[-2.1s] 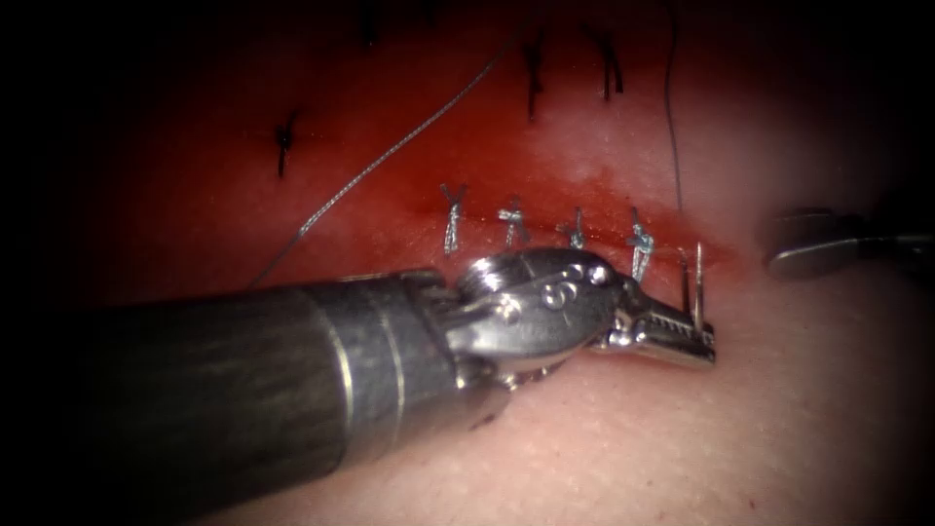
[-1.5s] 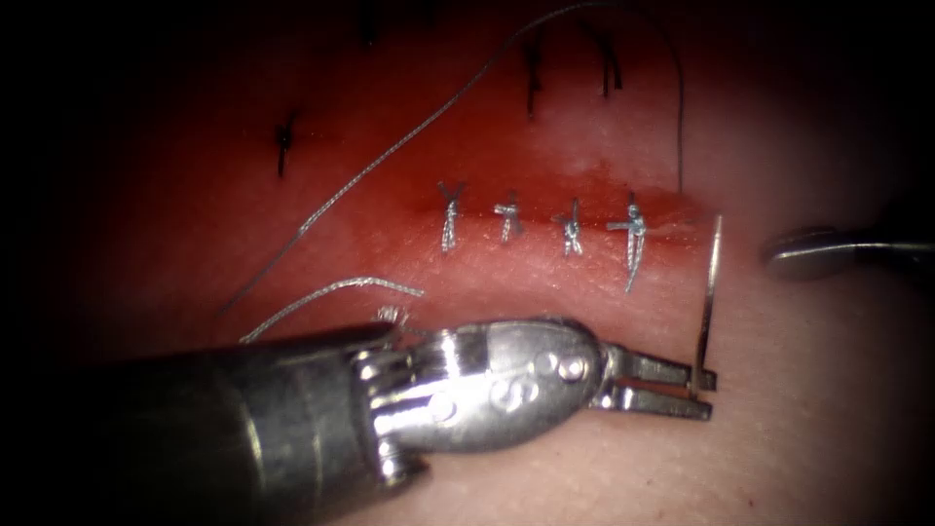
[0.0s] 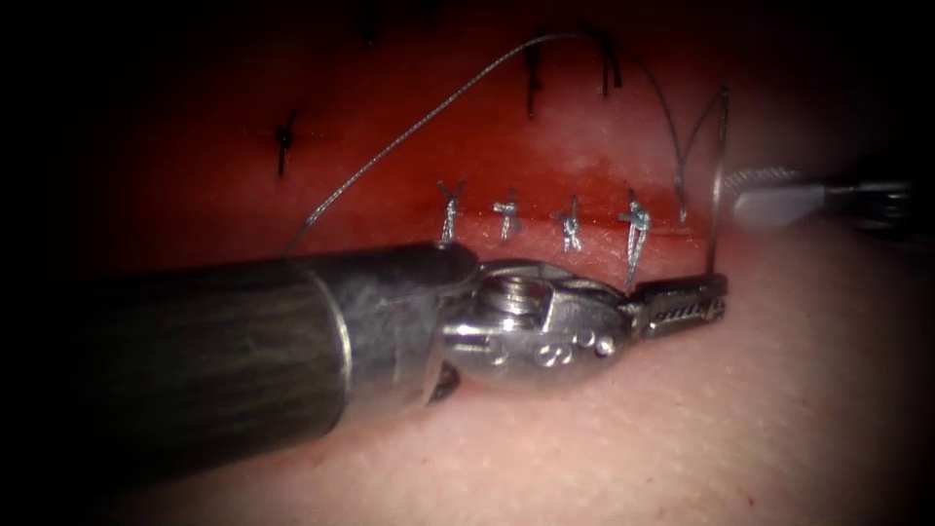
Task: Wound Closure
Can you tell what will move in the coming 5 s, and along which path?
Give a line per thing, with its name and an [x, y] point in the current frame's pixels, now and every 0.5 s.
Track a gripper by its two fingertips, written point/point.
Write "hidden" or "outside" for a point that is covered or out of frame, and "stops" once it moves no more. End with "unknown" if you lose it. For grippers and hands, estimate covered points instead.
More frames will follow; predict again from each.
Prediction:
curved suture needle: [717, 197] [720, 206] [731, 218] [748, 213] [764, 168] [728, 219] [708, 197] [689, 175] [684, 178] [684, 190] [675, 204]
left gripper: [725, 282]/[723, 307] [729, 291]/[726, 317] [734, 286]/[728, 340] [727, 267]/[719, 338] [701, 250]/[701, 266] [675, 229]/[673, 240] [671, 240]/[667, 251] [667, 251]/[660, 262] [670, 242]/[658, 270] stops
right gripper: [725, 180]/[732, 209] [695, 181]/[691, 207] [680, 185]/[677, 205] [693, 156]/[691, 168] [717, 77]/[713, 98] [678, 107]/[678, 133] [674, 81]/[670, 110] [670, 55]/[662, 88] [667, 64]/[658, 96] [656, 81]/[647, 112] [635, 106]/[626, 135]

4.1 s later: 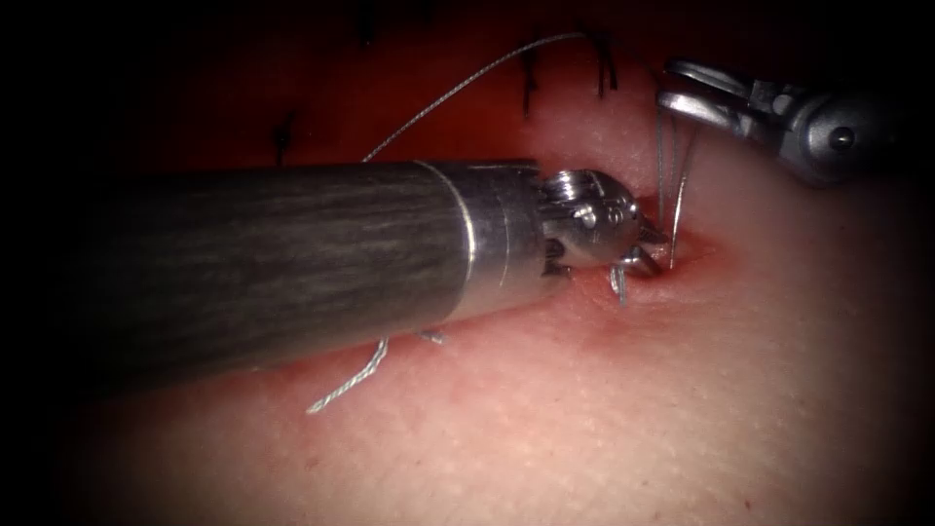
curved suture needle: [684, 180] [684, 193] [673, 206] [674, 224] [680, 222] [685, 212] [688, 205] [685, 203] [687, 199] [688, 193] [682, 189]
long gray suture thread: [513, 80] [511, 80] [507, 80] [505, 80] [479, 72] [468, 70] [467, 70] [467, 74] [467, 74] [467, 75] [467, 82]
left gripper: [671, 240]/[657, 272] [668, 244]/[659, 273] [667, 245]/[657, 274] [668, 248]/[660, 278] [657, 258]/[657, 318] [659, 302]/[664, 347] [673, 317]/[680, 355] [681, 329]/[688, 367] [682, 335]/[689, 371] stops
right gripper: [666, 67]/[657, 99] [653, 85]/[644, 115] [630, 111]/[621, 140] [627, 142]/[619, 171] [637, 144]/[628, 174] [645, 131]/[638, 161] [647, 117]/[641, 147] [640, 114]/[634, 144] [644, 111]/[639, 141] [648, 106]/[644, 135] [635, 106]/[633, 132]

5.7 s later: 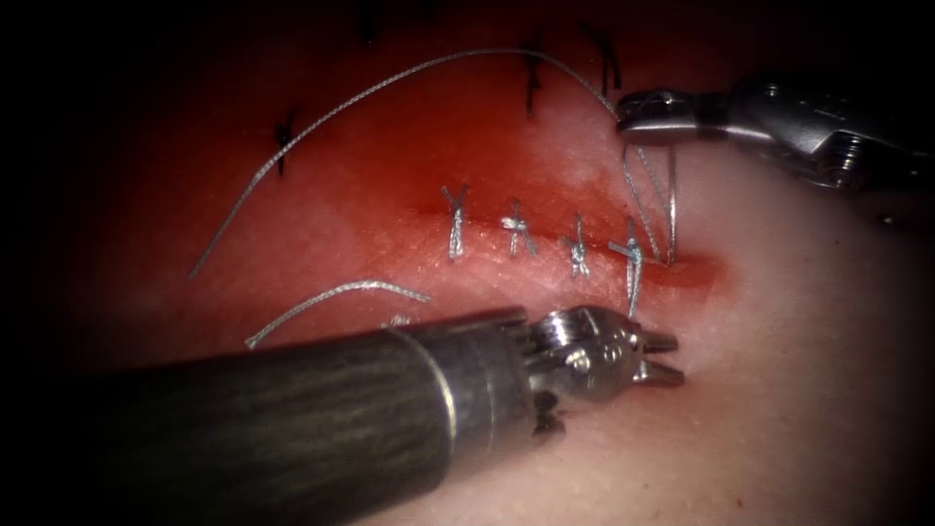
curved suture needle: [672, 184] [667, 190] [662, 195] [662, 203] [664, 243] [663, 298] [673, 251] [678, 221] [676, 225] [695, 293] [707, 357]
long gray suture thread: [467, 92] [467, 99] [467, 105] [467, 102] [470, 104] [473, 108] [476, 102] [481, 110] stops
left gripper: [676, 343]/[684, 378] [671, 345]/[678, 381] [665, 347]/[672, 383] [660, 348]/[666, 384] [641, 353]/[645, 389] [625, 355]/[630, 390] [608, 301]/[608, 389] [654, 256]/[646, 383] [703, 267]/[704, 332] [728, 327]/[729, 369] [745, 387]/[744, 412]
right gripper: [618, 105]/[617, 129] [612, 114]/[612, 137] [607, 123]/[607, 146] [609, 134]/[609, 158] [609, 180]/[612, 203] [603, 245]/[608, 266] [618, 210]/[643, 260] [656, 161]/[687, 205] [704, 177]/[733, 219] [713, 175]/[741, 231] [721, 176]/[747, 245]

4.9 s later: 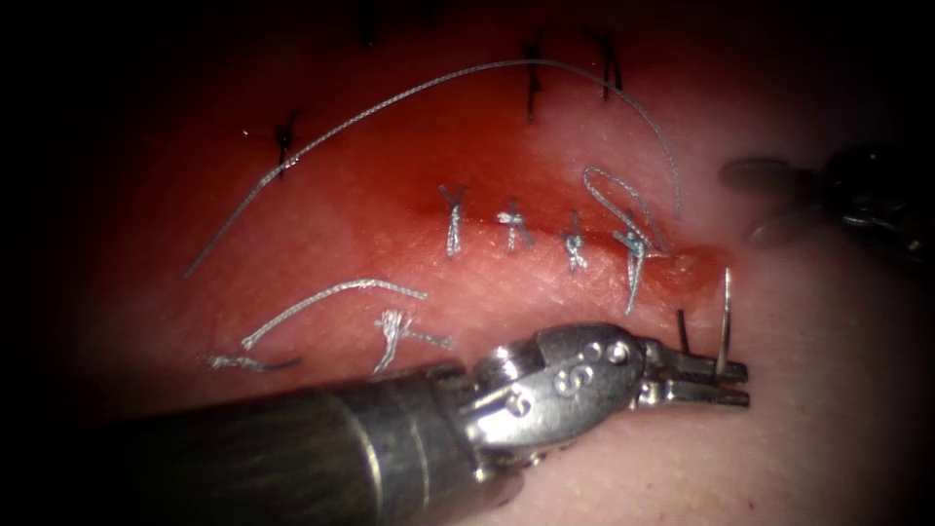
curved suture needle: [710, 348] [694, 395] [672, 459] [648, 485] [589, 463] [507, 430] [409, 381] [341, 341] [351, 347] [353, 340] [330, 312]
long gray suture thread: [485, 111] [483, 111] [486, 115] [487, 122] [525, 157] [590, 210] [617, 235] [601, 225] [603, 228] [602, 257] [583, 288]
left gripper: [748, 374]/[748, 399] [732, 438]/[729, 467] outside outside outside outside [480, 434]/[481, 484] [416, 395]/[418, 445] [425, 401]/[428, 452] [428, 394]/[431, 443] [404, 363]/[407, 410]
right gripper: [720, 174]/[747, 240] [724, 185]/[751, 267] [694, 225]/[712, 305] [648, 253]/[657, 320] [631, 294]/[636, 345] [629, 358]/[633, 389] [634, 351]/[643, 407] [646, 262]/[659, 369] [654, 260]/[657, 328] [646, 348]/[646, 367] [635, 377]/[639, 414]

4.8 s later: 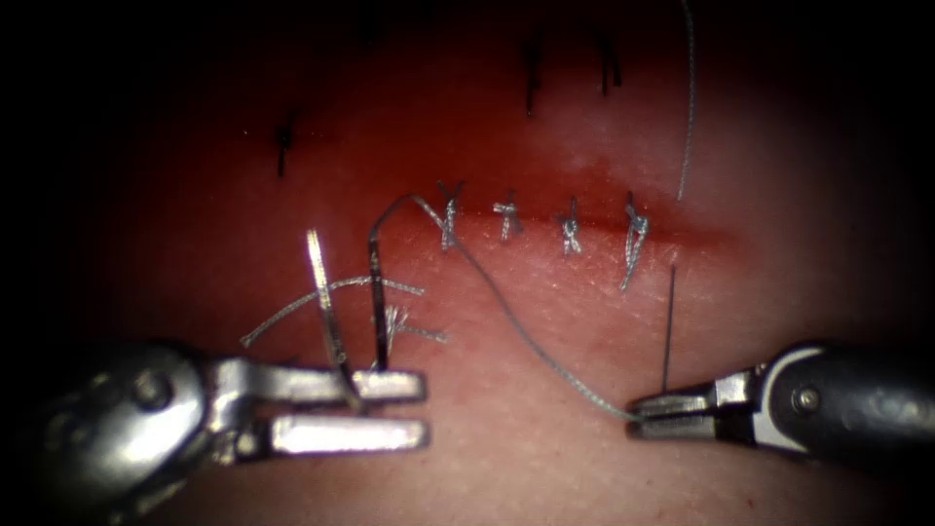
curved suture needle: [351, 332] [299, 283] [248, 234] [259, 237] [264, 238] [266, 241] [269, 244] [289, 256] [296, 260] [304, 267] [339, 337]
long gray suture thread: [599, 289] [559, 287] [519, 285] [519, 276] [528, 330] [522, 360] [511, 380] [511, 383] [511, 383] [504, 371] [446, 311]
knotted thread scrap: [381, 352] [376, 340] [371, 327] stops
left gripper: [425, 384]/[428, 432] [371, 331]/[375, 377] [317, 278]/[323, 321] [329, 281]/[335, 324] [334, 283]/[340, 326] [337, 286]/[343, 329] [340, 289]/[346, 333] [358, 302]/[364, 345] [366, 306]/[372, 348] [372, 327]/[377, 370] [253, 276]/[258, 415]
right gripper: [628, 409]/[630, 428] [646, 329]/[654, 394] [663, 250]/[678, 359] [635, 269]/[637, 306] [613, 373]/[614, 393] [681, 312]/[676, 372] [771, 207]/[757, 316] [717, 133]/[692, 172] [667, 133]/[654, 157] [657, 111]/[654, 126] [666, 97]/[662, 113]

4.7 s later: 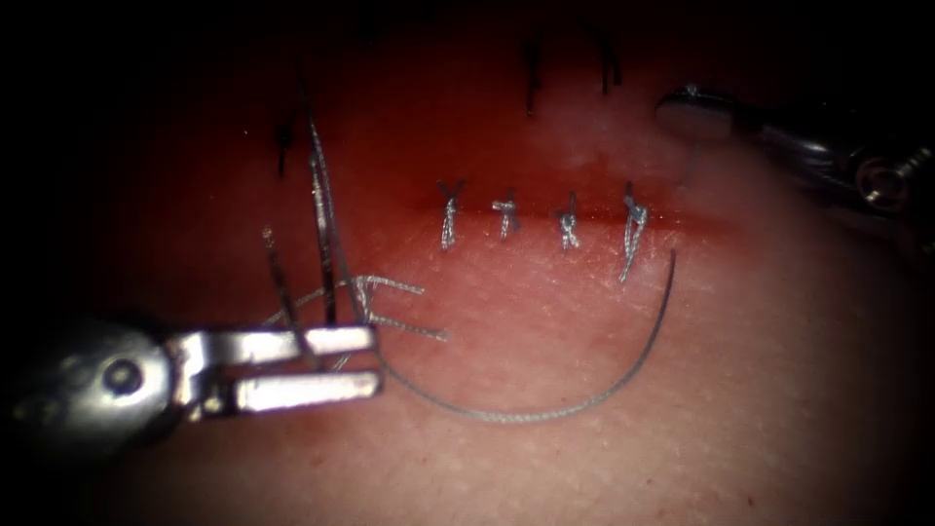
curved suture needle: [308, 270] [359, 382] [380, 427] [380, 427] [394, 436] [417, 452] [440, 467] [458, 474] [482, 481] [498, 487] [492, 495]
long gray suture thread: [500, 362] [410, 277] [375, 243] [377, 244] [398, 236] [432, 223] [465, 210] [499, 183] [529, 182] [548, 221] [562, 245]
short arched thread scrap: [330, 295] [307, 284] [298, 279] [298, 279] [298, 279] [298, 279] [298, 279] [298, 279] [298, 279] hidden hidden
left gripper: [374, 339]/[380, 383] [172, 235]/[177, 436] [155, 165]/[190, 359] [228, 153]/[269, 264] [290, 160]/[317, 233] [359, 164]/[377, 215] [429, 169]/[437, 197] [479, 130]/[486, 152] [534, 117]/[541, 136] [591, 157]/[600, 174] [612, 193]/[621, 210]
right gripper: [660, 98]/[656, 114] [670, 97]/[665, 113] [684, 108]/[679, 125] [712, 120]/[706, 138] [746, 124]/[741, 142] [779, 126]/[775, 142] [812, 128]/[808, 142] [657, 168]/[655, 188] [574, 153]/[572, 176] [578, 108]/[574, 129] [600, 91]/[587, 140]

